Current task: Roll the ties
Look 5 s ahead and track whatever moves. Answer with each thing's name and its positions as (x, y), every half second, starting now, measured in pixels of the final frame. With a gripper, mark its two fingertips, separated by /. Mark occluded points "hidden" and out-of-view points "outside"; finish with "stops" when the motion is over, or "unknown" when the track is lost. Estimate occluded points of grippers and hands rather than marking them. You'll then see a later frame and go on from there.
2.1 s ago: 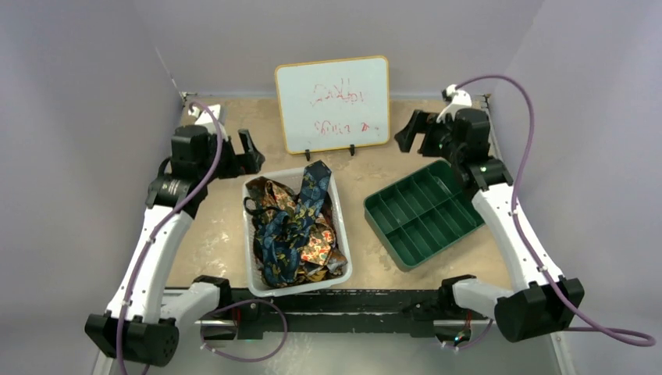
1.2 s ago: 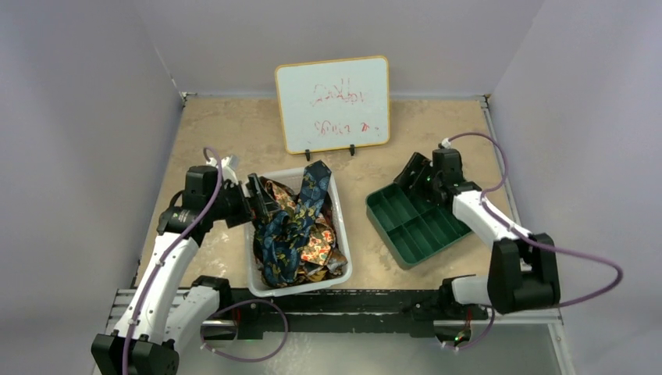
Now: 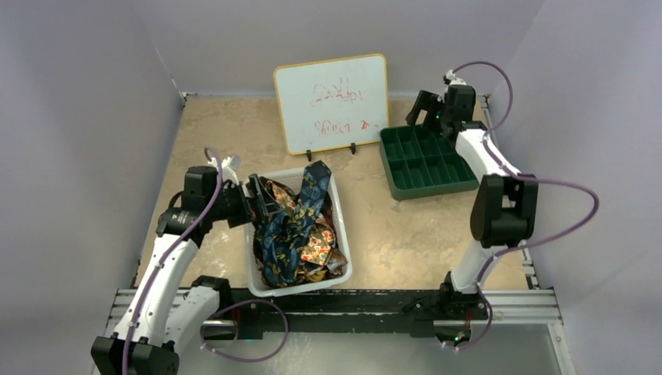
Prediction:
green compartment tray: (429, 160) (443, 157) (456, 154) (456, 154) (456, 151) (455, 143) stops
white plastic basket: (296, 231) (296, 231) (296, 231) (296, 231) (296, 231) (296, 231) (293, 227) (276, 212) (251, 198) (247, 199) (243, 195)
blue floral tie: (291, 226) (291, 226) (291, 226) (291, 226) (291, 226) (291, 226) (288, 222) (272, 207) (246, 193) (243, 194) (240, 191)
orange patterned ties: (304, 234) (304, 234) (304, 234) (304, 234) (304, 234) (304, 234) (301, 230) (285, 215) (258, 202) (254, 203) (250, 199)
robot's left gripper: (258, 216)/(282, 207) (249, 214)/(275, 202) (243, 217)/(269, 202) (239, 220)/(265, 203) (240, 221)/(266, 204) (242, 224)/(266, 204) (247, 237)/(269, 214) (241, 230)/(263, 206) (199, 199)/(221, 175) (186, 188)/(210, 164) (204, 195)/(228, 176)
robot's right gripper: (407, 119)/(431, 125) (354, 160)/(376, 161) (373, 154)/(398, 155) (432, 163)/(454, 182) (419, 165)/(440, 181) (408, 156)/(429, 167) (326, 211)/(343, 213) (287, 184)/(304, 188) (270, 182)/(287, 186) (300, 211)/(318, 208) (293, 256)/(309, 239)

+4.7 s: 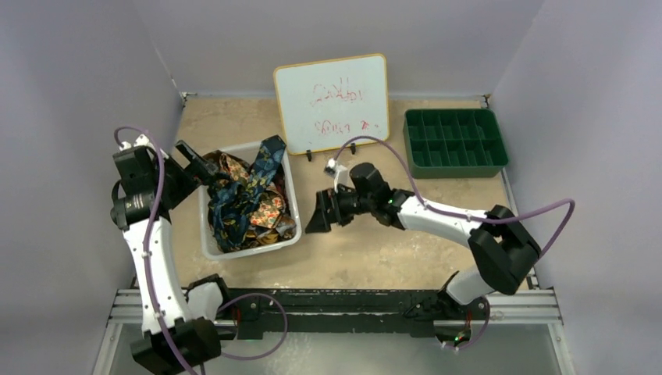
white plastic basket: (247, 199) (241, 194) (218, 168) (217, 168) (217, 163) (220, 145) (220, 139) stops
blue floral tie: (243, 194) (239, 190) (221, 154) (220, 154) (219, 150) (224, 133) (224, 128) (223, 127) (221, 123) (219, 120) (237, 108)
orange patterned ties: (254, 203) (248, 198) (221, 171) (220, 170) (220, 165) (222, 145) (222, 139) stops
robot's left gripper: (191, 188)/(216, 166) (205, 196)/(229, 177) (200, 196)/(223, 173) (219, 210)/(237, 186) (216, 218)/(233, 192) (222, 197)/(237, 174) (201, 176)/(223, 155) (187, 155)/(208, 139) (188, 156)/(193, 153) (174, 125)/(176, 124) (167, 57)/(169, 56)
robot's right gripper: (306, 231)/(321, 223) (277, 247)/(296, 232) (235, 204)/(257, 198) (291, 187)/(312, 181) (325, 174)/(348, 173) (334, 168)/(358, 168) (339, 165)/(363, 165) stops

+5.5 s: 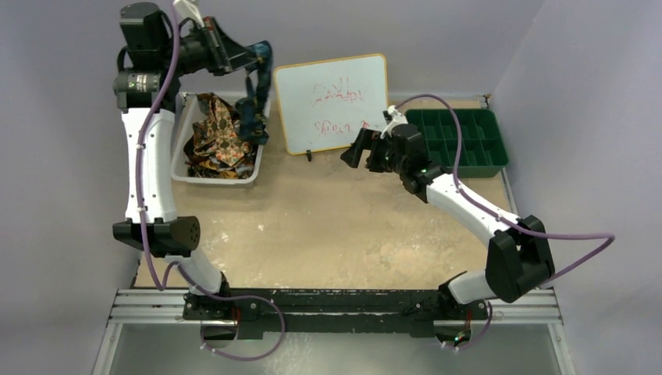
blue floral tie: (255, 96) (371, 153) (360, 193) (347, 234) (345, 233) (344, 232) (344, 232) (344, 231) (343, 229) (331, 222) (327, 220)
robot's left gripper: (259, 55)/(260, 55) (366, 84)/(366, 84) (324, 170)/(331, 169) (283, 189)/(308, 187) (371, 258)/(387, 280) (371, 247)/(384, 271) (372, 245)/(381, 266) (377, 257)/(378, 259) (368, 226)/(369, 228) (299, 191)/(301, 192) (283, 186)/(285, 186)
robot's right gripper: (343, 155)/(366, 158) (405, 132)/(424, 145) (412, 145)/(431, 157) (403, 185)/(421, 199) (419, 177)/(438, 193) (414, 176)/(433, 191) (412, 179)/(432, 192) (412, 179)/(432, 192) (410, 180)/(430, 193) (379, 202)/(397, 209) (355, 241)/(368, 245)

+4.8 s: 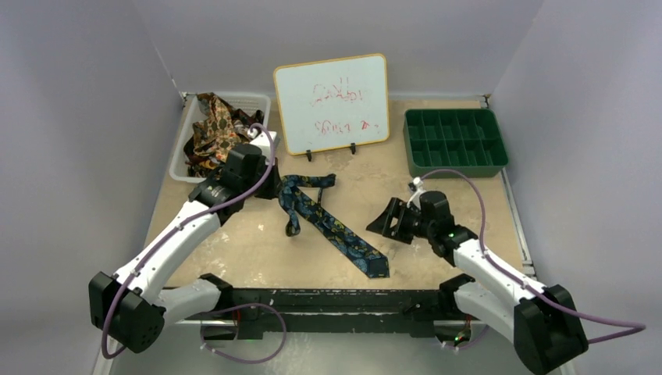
blue floral tie: (327, 220) (327, 220) (330, 220) (330, 220) (332, 220) (344, 220) (356, 220) (371, 224) (378, 226) stops
robot's left gripper: (283, 185)/(284, 186) (284, 188)/(285, 188) (294, 202)/(295, 202) (293, 204)/(294, 204) (290, 204)/(292, 205) (296, 214)/(298, 214) (302, 224)/(303, 224) (314, 236)/(315, 237) (304, 230)/(317, 233) (285, 261)/(302, 261) (289, 261)/(290, 261)
robot's right gripper: (367, 227)/(381, 233) (349, 249)/(363, 253) (383, 210)/(396, 223) (344, 230)/(360, 234) (341, 231)/(358, 239) (379, 215)/(391, 231) (403, 205)/(413, 223) (442, 203)/(450, 223) (450, 178)/(463, 194) (383, 195)/(401, 203) (345, 218)/(363, 217)

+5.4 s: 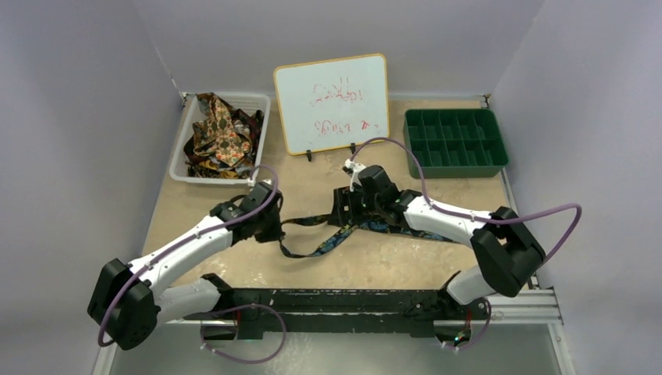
robot's left gripper: (281, 236)/(283, 236) (273, 232)/(276, 231) (263, 222)/(274, 217) (256, 222)/(266, 217) (247, 220)/(257, 214) (248, 222)/(261, 214) (256, 222)/(269, 214) (270, 214)/(283, 208) (311, 202)/(321, 207) (324, 209)/(332, 217) (325, 214)/(332, 222)
robot's right gripper: (329, 222)/(345, 217) (302, 245)/(315, 229) (296, 254)/(302, 233) (295, 245)/(296, 241) (265, 215)/(265, 215) (268, 200)/(268, 200) (281, 181)/(288, 178) (340, 181)/(355, 177) (364, 206)/(379, 205) (363, 208)/(377, 208) (359, 212)/(375, 210)

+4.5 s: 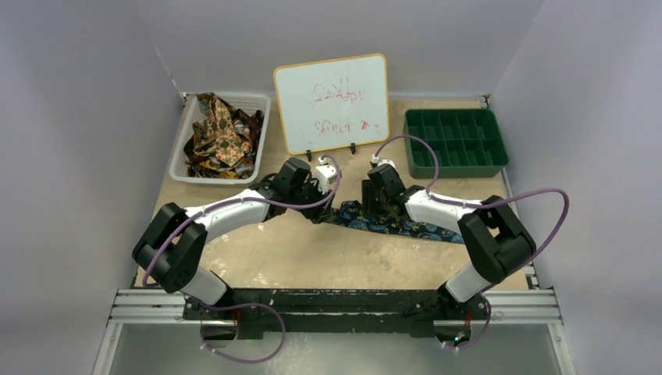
robot's left gripper: (324, 209)/(332, 217) (326, 214)/(332, 222) (323, 220)/(327, 226) (324, 218)/(325, 220) (317, 201)/(318, 202) (321, 212)/(324, 215) (323, 182)/(331, 191) (316, 197)/(325, 205) (312, 198)/(322, 206) (305, 200)/(317, 207) (303, 200)/(315, 206)
robot's right gripper: (363, 208)/(377, 208) (359, 212)/(374, 210) (366, 211)/(366, 211) (375, 204)/(375, 204) (378, 217)/(378, 217) (381, 216)/(390, 217) (397, 190)/(416, 205) (424, 205)/(436, 225) (449, 205)/(457, 224) (455, 197)/(463, 214) (456, 210)/(462, 230)

